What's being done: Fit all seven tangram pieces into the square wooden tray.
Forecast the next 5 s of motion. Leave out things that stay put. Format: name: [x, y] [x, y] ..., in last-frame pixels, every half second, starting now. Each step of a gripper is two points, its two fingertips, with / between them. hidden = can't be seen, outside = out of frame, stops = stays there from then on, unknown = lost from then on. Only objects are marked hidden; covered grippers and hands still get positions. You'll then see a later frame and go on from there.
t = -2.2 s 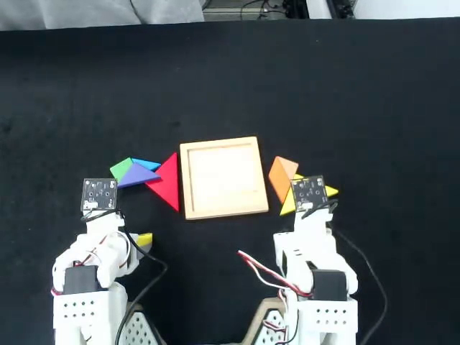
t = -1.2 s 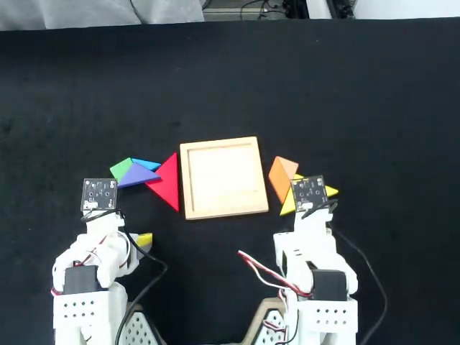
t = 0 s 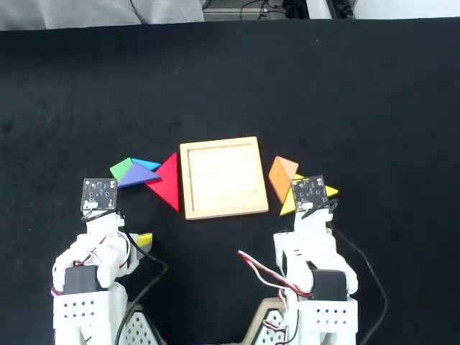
left gripper: [108, 243]/[152, 243] [108, 243]/[152, 243] [108, 243]/[152, 243] [107, 237]/[151, 237] [104, 223]/[149, 222] [102, 210]/[146, 207] [100, 200]/[145, 196] [96, 198]/[140, 193] [91, 195]/[135, 190] [94, 189]/[137, 184] [97, 181]/[141, 178]
right gripper: [286, 230]/[302, 229] [286, 230]/[302, 229] [286, 230]/[302, 229] [286, 230]/[302, 229] [286, 230]/[302, 229] [286, 230]/[302, 229] [288, 209]/[304, 208] [281, 164]/[298, 162] [270, 144]/[287, 140] [283, 141]/[299, 141] [288, 143]/[303, 143]

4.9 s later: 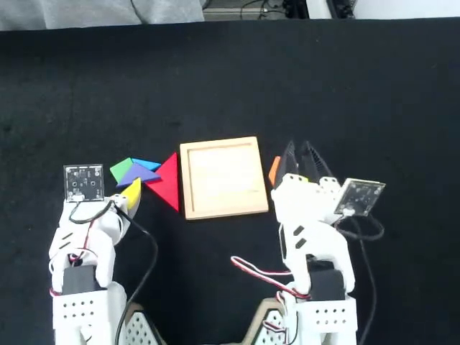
purple triangle: [137, 176] [137, 176] [137, 176] hidden hidden hidden hidden [137, 176] [132, 186] [127, 196] hidden
left gripper: [96, 183]/[139, 178] [105, 176]/[148, 175] [112, 185]/[155, 189] [121, 183]/[164, 187] [131, 181]/[172, 185] [132, 180]/[172, 184] [133, 180]/[173, 185] [101, 176]/[139, 175] [96, 174]/[133, 177] [91, 172]/[126, 180] [129, 185]/[170, 190]
right gripper: [292, 140]/[306, 141] [274, 153]/[291, 150] [271, 155]/[288, 151] [279, 153]/[296, 150] [287, 151]/[304, 149] [282, 142]/[300, 142] [277, 153]/[293, 151] [271, 158]/[287, 155] stops

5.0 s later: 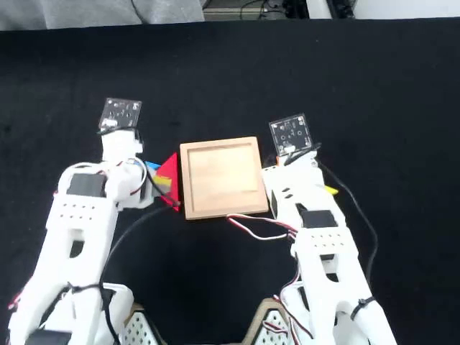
left gripper: [129, 185]/[170, 190] [134, 196]/[175, 198] [144, 199]/[188, 203] [143, 198]/[169, 199] [139, 196]/[152, 194] [134, 203]/[144, 202] [130, 196]/[140, 195] [129, 201]/[165, 193] [128, 201]/[147, 198] [130, 203]/[157, 197] [132, 206]/[177, 195]
right gripper: [270, 156]/[287, 152] [270, 156]/[287, 152] [270, 156]/[287, 152] [270, 156]/[287, 152] [277, 155]/[293, 152] [285, 152]/[301, 151] stops

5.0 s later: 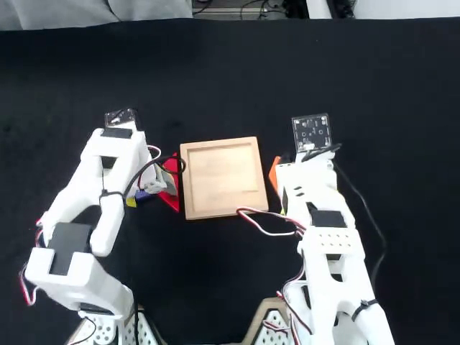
large red triangle: [166, 182] [168, 180] [170, 179] [171, 177] [168, 177] [168, 176] [165, 174] [163, 171] [177, 174] [217, 186] [241, 195]
purple triangle: [130, 196] [128, 194] [126, 192] [124, 192] [121, 193] [120, 193] hidden hidden hidden hidden [120, 193]
small blue triangle: hidden hidden hidden [146, 164] [145, 162] [145, 161] hidden hidden hidden hidden [134, 152]
left gripper: [132, 206]/[177, 195] [137, 196]/[182, 187] [143, 186]/[186, 179] [146, 181]/[189, 173] [142, 182]/[183, 167] [142, 181]/[183, 165] [141, 179]/[181, 165] [140, 177]/[178, 165] [159, 175]/[190, 173] [209, 175]/[222, 195] [238, 176]/[239, 209]
right gripper: [285, 153]/[302, 151] [285, 153]/[302, 151] [285, 153]/[302, 151] [285, 153]/[302, 151] [285, 153]/[302, 151] [285, 153]/[302, 151] [285, 153]/[302, 151] [285, 153]/[302, 151] [300, 153]/[316, 152] [337, 151]/[352, 155] [360, 148]/[375, 155]

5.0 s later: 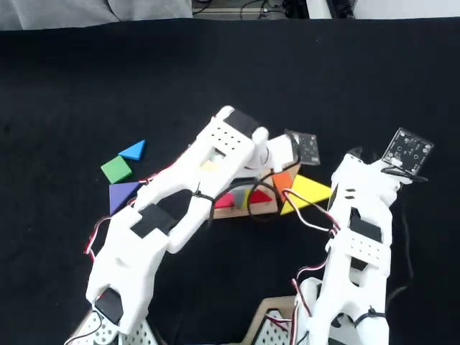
large red triangle: [241, 195] [240, 196] [237, 193] [236, 193] [234, 194] [235, 198] [236, 199] [236, 199] [235, 199] [229, 200] [223, 201]
square wooden tray: [231, 178] [231, 178] [231, 178] [231, 178] [231, 178] [231, 178] [231, 178] [231, 179] [230, 179] [225, 180] [220, 182]
left gripper: [238, 176]/[239, 209] [238, 178]/[239, 211] [235, 171]/[238, 208] [229, 164]/[232, 191] [223, 157]/[226, 174] [214, 175]/[218, 185] [206, 178]/[212, 186] [198, 176]/[206, 182] [190, 175]/[200, 180] [184, 175]/[194, 179] [179, 175]/[189, 179]

